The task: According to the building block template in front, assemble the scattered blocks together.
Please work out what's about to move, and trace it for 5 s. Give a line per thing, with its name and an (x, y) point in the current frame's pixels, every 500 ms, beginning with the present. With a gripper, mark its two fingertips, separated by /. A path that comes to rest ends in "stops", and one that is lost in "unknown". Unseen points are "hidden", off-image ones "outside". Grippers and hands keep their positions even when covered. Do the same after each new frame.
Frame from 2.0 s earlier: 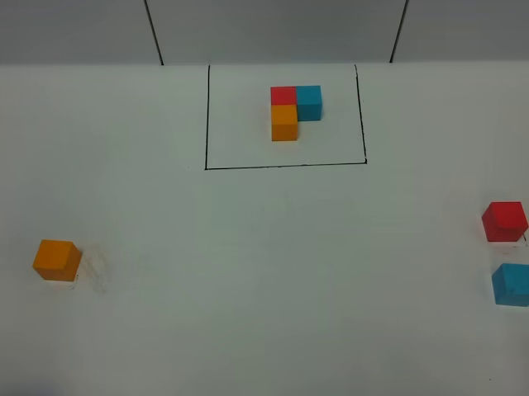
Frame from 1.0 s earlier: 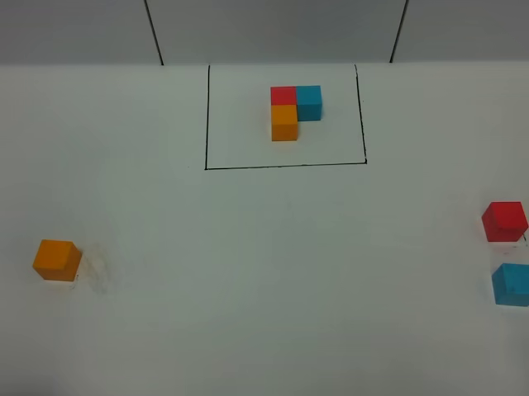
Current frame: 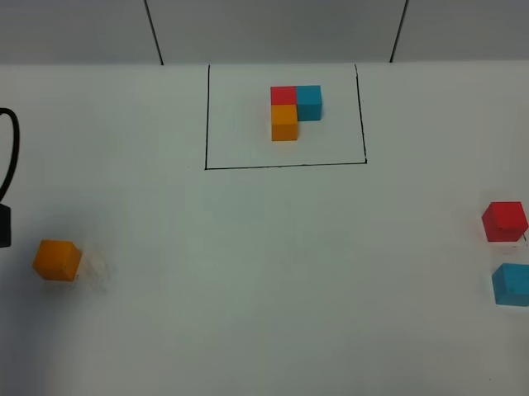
orange cube: (57, 261) (57, 261) (57, 261) (57, 261) (57, 261) (66, 250) (109, 199) (213, 225) (261, 264) (269, 277) (269, 278)
left gripper: outside outside outside (19, 265)/(74, 259) (20, 262)/(75, 255) (38, 256)/(85, 251) (94, 205)/(125, 196) (202, 236)/(224, 218) (257, 277)/(268, 253) (265, 291)/(274, 264) (223, 263)/(249, 241)

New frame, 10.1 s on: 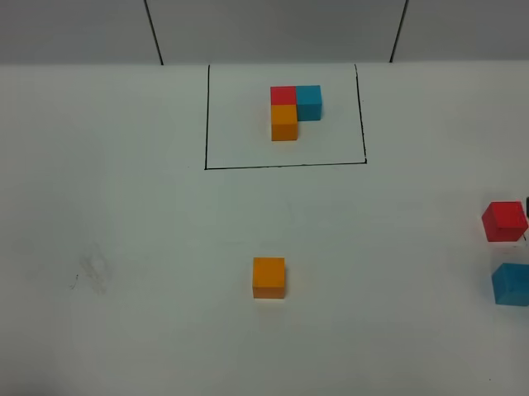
red cube: (505, 221) (505, 221) (505, 221) (506, 221) (501, 213) (444, 179) (338, 199) (276, 222) (269, 236) (269, 243) (268, 248)
right gripper: outside (505, 192)/(527, 192) (492, 212)/(527, 211) (482, 225)/(527, 224) (485, 219)/(520, 218) (428, 186)/(464, 186) (320, 205)/(357, 204) (258, 228)/(295, 225) (251, 241)/(288, 239) (251, 247)/(287, 246) (250, 252)/(286, 252)

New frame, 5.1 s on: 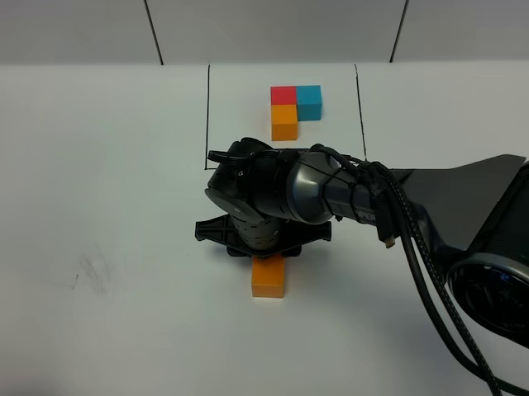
blue cube: hidden hidden (514, 285) (514, 285) (514, 285) (514, 285) (514, 285) (514, 285) (514, 285) (514, 285) (496, 280)
right gripper: (250, 252)/(286, 252) (232, 252)/(307, 249) (281, 157)/(343, 152) (474, 59)/(527, 54) outside outside outside (516, 284)/(527, 284) (505, 286)/(527, 286) (495, 287)/(527, 287) (479, 287)/(509, 277)

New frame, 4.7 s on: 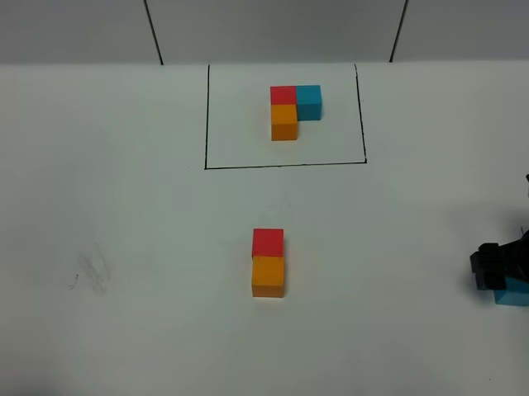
blue cube: (514, 285) (486, 277) (433, 266) (379, 253) (348, 245) (331, 244) (313, 243) (302, 245) (300, 248) stops
right gripper: (491, 288)/(527, 288) (473, 286)/(497, 271) (427, 281)/(441, 253) (376, 268)/(384, 240) (347, 260)/(350, 232) (329, 259)/(332, 231) (312, 258)/(315, 230) (301, 260)/(304, 232) (299, 264)/(301, 235) (301, 277)/(305, 229) (416, 207)/(409, 163)

